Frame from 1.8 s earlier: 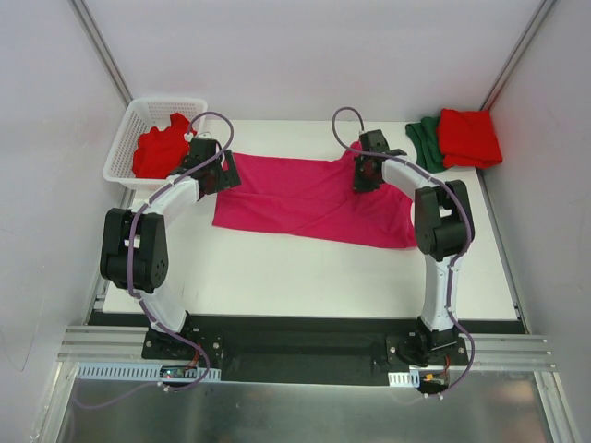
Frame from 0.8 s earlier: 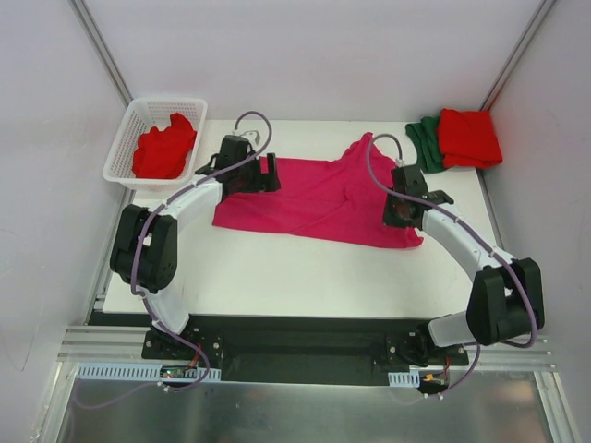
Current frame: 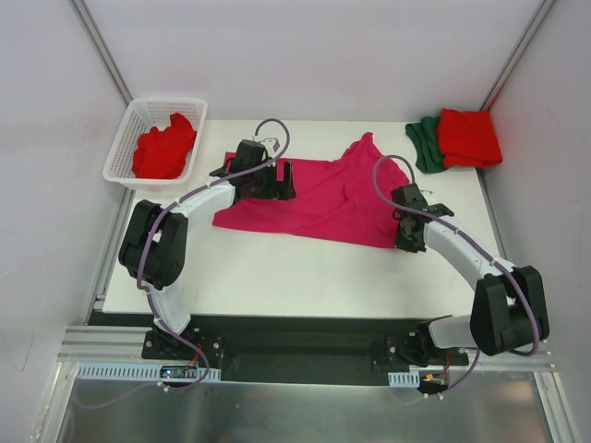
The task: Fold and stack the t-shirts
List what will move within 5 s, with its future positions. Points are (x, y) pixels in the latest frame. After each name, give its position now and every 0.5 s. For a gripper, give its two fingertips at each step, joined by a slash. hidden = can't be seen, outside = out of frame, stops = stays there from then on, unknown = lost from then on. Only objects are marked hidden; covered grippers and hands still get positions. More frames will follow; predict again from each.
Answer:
robot's left gripper: (270, 193)/(296, 195) (270, 193)/(296, 195) (270, 195)/(296, 197) (270, 198)/(296, 200) (270, 199)/(296, 201) (270, 200)/(296, 202) (270, 200)/(296, 202) (250, 200)/(276, 198) (219, 222)/(245, 213) (203, 236)/(228, 223) (209, 229)/(227, 218)
robot's right gripper: (407, 249)/(407, 249) (408, 227)/(408, 227) (389, 226)/(389, 226) (389, 234)/(389, 234) (390, 232)/(390, 232) (395, 239)/(395, 239) (402, 227)/(402, 227) (408, 219)/(414, 227) (398, 231)/(407, 243) stops

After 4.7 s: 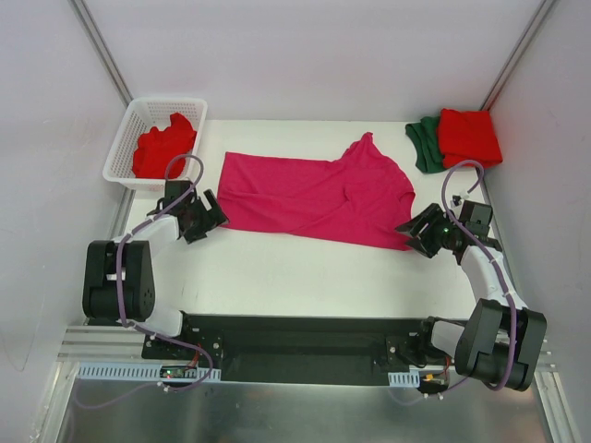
robot's left gripper: (206, 234)/(228, 220) (213, 227)/(224, 220) (218, 223)/(225, 219) stops
robot's right gripper: (396, 229)/(405, 241) (396, 229)/(405, 241) (398, 235)/(407, 248) (408, 251)/(421, 265) (413, 247)/(426, 261) (412, 244)/(424, 258) (421, 226)/(434, 240) (416, 231)/(430, 245) (413, 241)/(426, 255) (411, 242)/(423, 255) (416, 244)/(416, 244)

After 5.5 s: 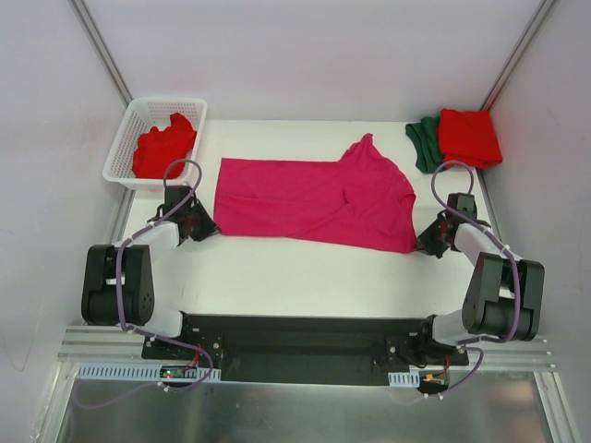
pink t-shirt: (321, 202) (321, 217) (321, 233) (321, 239) stops
robot's left gripper: (219, 229)/(219, 229) (218, 249)/(218, 248) (217, 267)/(217, 267) (206, 278)/(227, 259) (192, 271)/(216, 250) (191, 226)/(216, 210) (197, 199)/(222, 187) (205, 193)/(222, 186) stops
robot's right gripper: (416, 247)/(416, 247) (417, 262)/(417, 262) (420, 280)/(420, 280) (418, 282)/(429, 292) (428, 265)/(449, 285) (423, 210)/(444, 228) (383, 171)/(403, 183) (372, 167)/(391, 178) (365, 167)/(383, 177) (365, 165)/(382, 175) (364, 164)/(377, 173)

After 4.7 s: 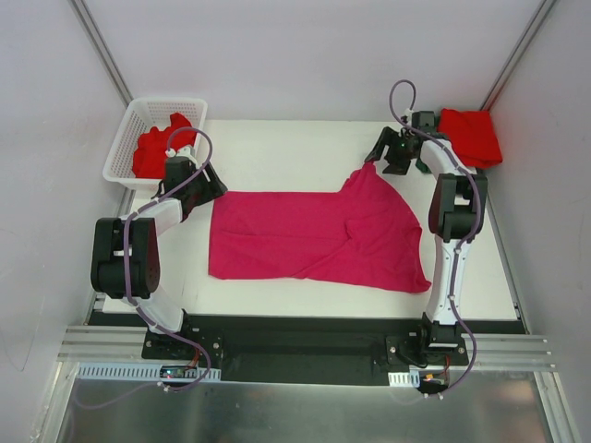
robot's right gripper: (367, 162)/(383, 171) (367, 170)/(370, 172) (368, 181)/(368, 181) (354, 203)/(354, 203) (340, 236)/(357, 238) (355, 217)/(374, 218) (346, 212)/(365, 213) (346, 209)/(348, 209) (339, 215)/(340, 215) (320, 232)/(333, 232) (345, 226)/(360, 225)

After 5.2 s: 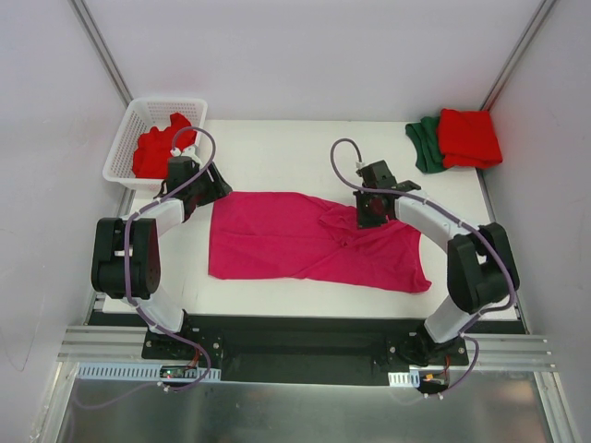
robot's left gripper: (216, 193)/(230, 188) (217, 193)/(231, 188) (217, 194)/(231, 188) (218, 195)/(231, 190) (218, 195)/(231, 190) (218, 195)/(231, 190) (218, 195)/(231, 190) (218, 195)/(231, 190) (217, 195)/(232, 189) (207, 185)/(228, 178) (205, 187)/(222, 181)
robot's right gripper: (360, 227)/(360, 227) (358, 230)/(358, 230) (346, 241)/(346, 241) (319, 243)/(319, 243) (330, 239)/(341, 237) (334, 253)/(345, 250) (331, 257)/(342, 254) (328, 252)/(339, 249) (333, 249)/(333, 249) stops

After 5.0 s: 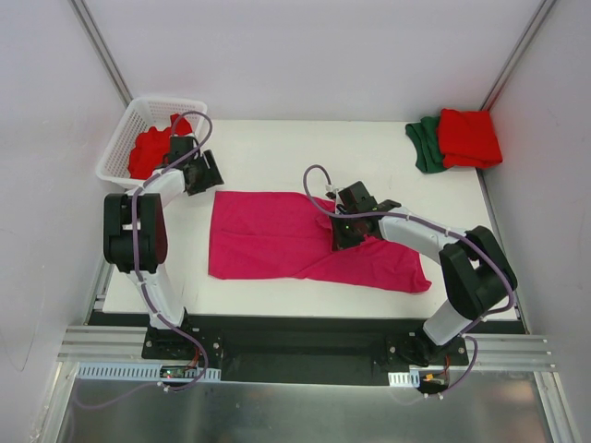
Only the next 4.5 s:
pink t-shirt: (316, 243) (316, 243) (316, 243) (316, 243) (316, 243) (317, 244) (318, 246) (319, 248) (321, 250) (323, 254)
robot's left gripper: (205, 188)/(222, 181) (210, 194)/(223, 188) (213, 195)/(225, 190) (217, 193)/(218, 193) (217, 196)/(218, 196) (216, 195)/(216, 195) (212, 193)/(213, 193) (212, 203)/(212, 203) (214, 213)/(215, 213) (214, 224)/(215, 224)
robot's right gripper: (334, 249)/(334, 249) (334, 249)/(334, 249) (334, 248)/(334, 248) (335, 248)/(335, 248) (352, 236)/(352, 236) (393, 217)/(393, 217) (404, 220)/(404, 220) (423, 216)/(423, 216) (426, 230)/(426, 230) (422, 249)/(422, 249)

